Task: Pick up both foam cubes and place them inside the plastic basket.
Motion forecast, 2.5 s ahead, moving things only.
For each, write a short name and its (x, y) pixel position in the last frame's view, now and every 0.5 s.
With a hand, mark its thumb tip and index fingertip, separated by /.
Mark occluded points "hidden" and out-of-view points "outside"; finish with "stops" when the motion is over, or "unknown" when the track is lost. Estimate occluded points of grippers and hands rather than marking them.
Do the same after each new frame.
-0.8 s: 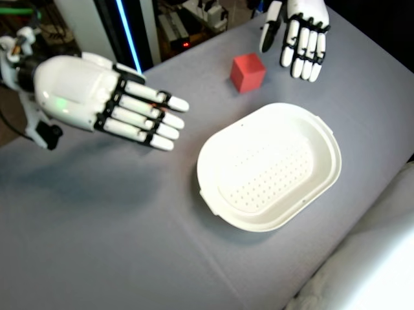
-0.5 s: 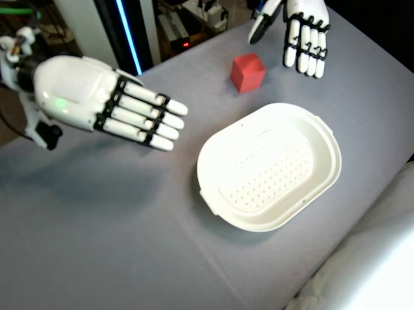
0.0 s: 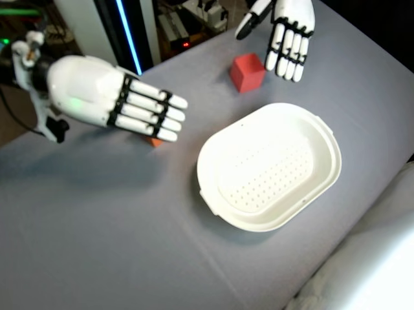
red foam cube: (248, 72) (248, 72) (271, 76) (293, 88) (292, 120) (289, 129)
orange foam cube: (151, 123) (151, 123) (175, 123) (204, 130) (264, 155) (292, 165)
left robot hand: (140, 84)/(187, 105) (139, 103)/(188, 125) (162, 107)/(207, 127) (189, 116)/(231, 136) (220, 113)/(266, 147) (202, 89)/(249, 122)
right robot hand: (237, 38)/(268, 70) (233, 58)/(250, 90) (258, 61)/(275, 92) (279, 74)/(298, 105) (270, 93)/(310, 126) (272, 71)/(325, 93)

